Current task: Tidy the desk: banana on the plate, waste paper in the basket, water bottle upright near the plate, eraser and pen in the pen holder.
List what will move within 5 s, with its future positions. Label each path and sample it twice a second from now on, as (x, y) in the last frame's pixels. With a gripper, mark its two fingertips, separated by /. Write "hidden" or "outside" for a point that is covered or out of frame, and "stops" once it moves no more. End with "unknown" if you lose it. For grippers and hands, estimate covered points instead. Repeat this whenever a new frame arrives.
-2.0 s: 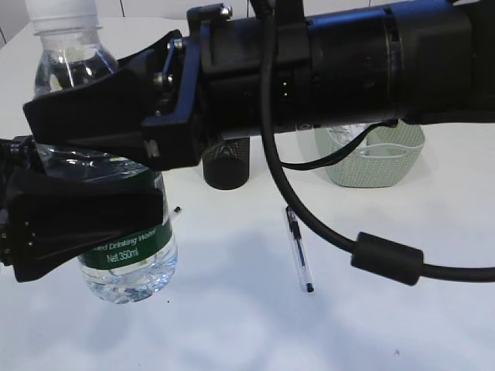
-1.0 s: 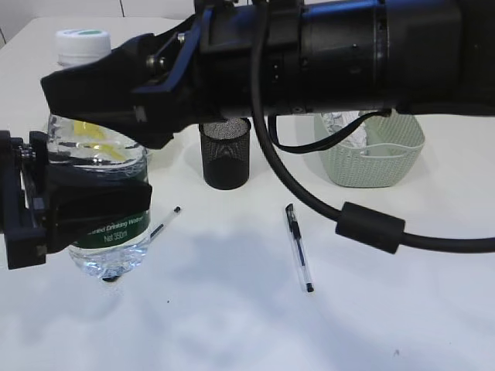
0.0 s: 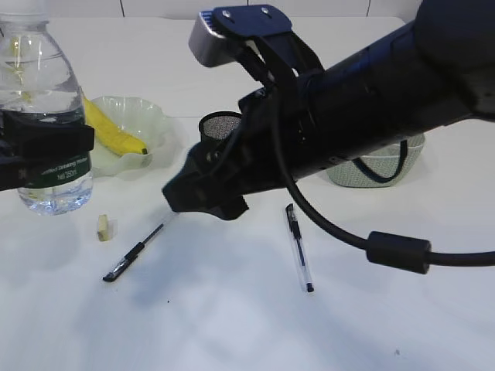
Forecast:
clear water bottle with green label: (40, 107) (21, 109) (28, 122) (61, 120) (91, 117) (115, 122) (126, 142) (133, 162) (137, 163) stops
robot's left gripper: (63, 121)/(85, 134) (15, 115)/(40, 124) (38, 132)/(61, 141) (83, 124)/(98, 133) (119, 123)/(128, 137) (141, 129)/(149, 143) (146, 143)/(153, 161) (153, 157)/(159, 174) (157, 169)/(163, 184) (157, 162)/(163, 178) (156, 161)/(163, 179)
robot's right gripper: (171, 194)/(214, 166) (334, 201)/(372, 169) (354, 195)/(391, 161) stops

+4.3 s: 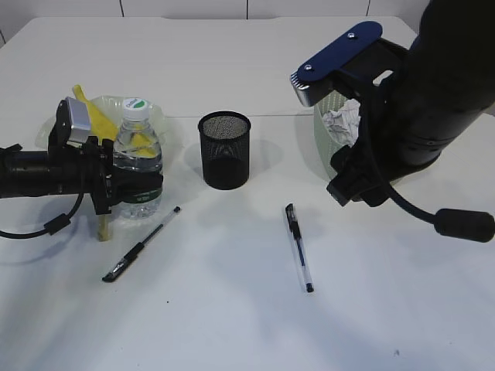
robot's left gripper: (157, 162)/(163, 178) (156, 162)/(163, 179) (156, 160)/(164, 180) (150, 152)/(160, 176) (148, 146)/(159, 172) (143, 120)/(155, 147) (135, 89)/(148, 117) (110, 32)/(127, 56) (56, 22)/(81, 46) outside/(30, 120) outside
robot's right gripper: (353, 191)/(390, 157) (354, 191)/(391, 158) (356, 189)/(393, 155) (358, 188)/(394, 153) (359, 188)/(395, 153) (359, 188)/(396, 154) (360, 188)/(396, 154) (360, 188)/(396, 153) (360, 188)/(396, 153) (365, 191)/(401, 156) (365, 191)/(401, 156)

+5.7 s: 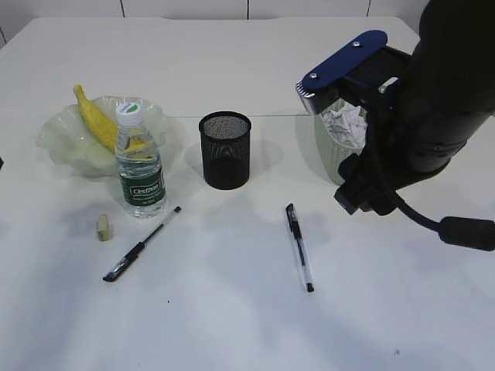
robot's left gripper: outside outside/(9, 163) (24, 166)/(68, 160) (66, 195)/(104, 191) (86, 218)/(120, 211) (95, 212)/(128, 203) (95, 230)/(128, 221) (97, 230)/(127, 222) (103, 228)/(121, 224) (107, 227)/(113, 226) (104, 230)/(108, 229)

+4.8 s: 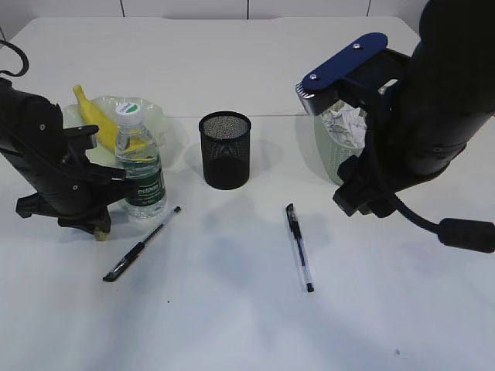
small yellowish eraser: (101, 228) (95, 231) (83, 197) (57, 141) (105, 106) (156, 75) (188, 79) (220, 85) hidden hidden hidden
robot's left gripper: (106, 228)/(110, 227) (100, 232)/(105, 231) (90, 198)/(94, 197) (60, 136)/(65, 135) (98, 100)/(103, 100) (157, 63)/(161, 63) (199, 65)/(203, 65) (225, 69)/(228, 68) (245, 90)/(248, 90) (245, 95)/(248, 95) (235, 95)/(238, 95)
robot's right gripper: (363, 203)/(400, 170) (363, 203)/(400, 170) (363, 203)/(400, 170) (363, 203)/(400, 170) (379, 205)/(417, 170) (414, 194)/(458, 158) (441, 170)/(487, 139) (489, 160)/outside stops

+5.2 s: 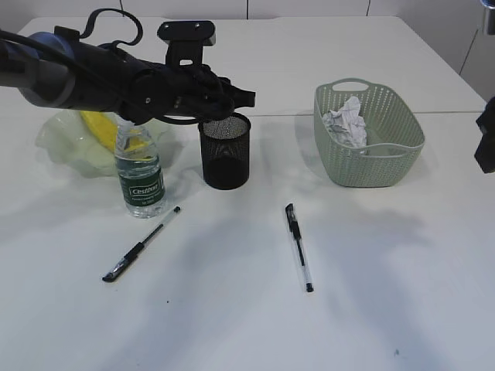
robot's left gripper: (234, 97)/(239, 97) (225, 103)/(242, 103) (217, 65)/(235, 64) (137, 4)/(157, 5) (34, 54)/(56, 63) (71, 195)/(89, 204) (92, 217)/(118, 230) (109, 250)/(134, 264) (119, 256)/(141, 270) (122, 262)/(143, 277) (123, 264)/(144, 279)

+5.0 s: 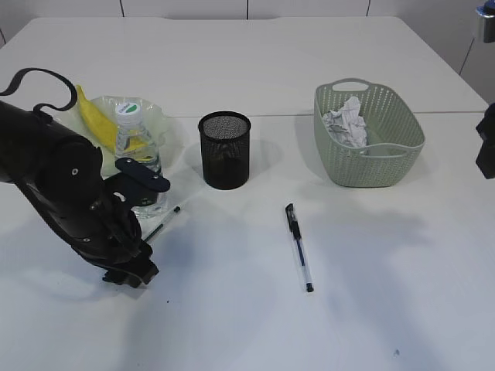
clear pen with black cap: (142, 244) (142, 244) (146, 247) (149, 250) (151, 252) (145, 255) (143, 233) (142, 209) (163, 206) (181, 207) (192, 212)
robot's left gripper: (123, 264)/(144, 279) (125, 266)/(146, 281) (123, 274)/(138, 285) (118, 287)/(124, 292) (118, 288)/(122, 291) (115, 286)/(118, 289) (109, 269)/(113, 272) (102, 244)/(106, 247) (116, 240)/(120, 244) (130, 248)/(133, 252) (139, 252)/(142, 256)
robot's right gripper: (493, 166)/outside (493, 166)/outside (493, 166)/outside (488, 168)/outside (488, 168)/outside (488, 168)/outside (487, 168)/outside (483, 169)/outside (469, 184)/outside (465, 244)/outside (405, 209)/(438, 206)

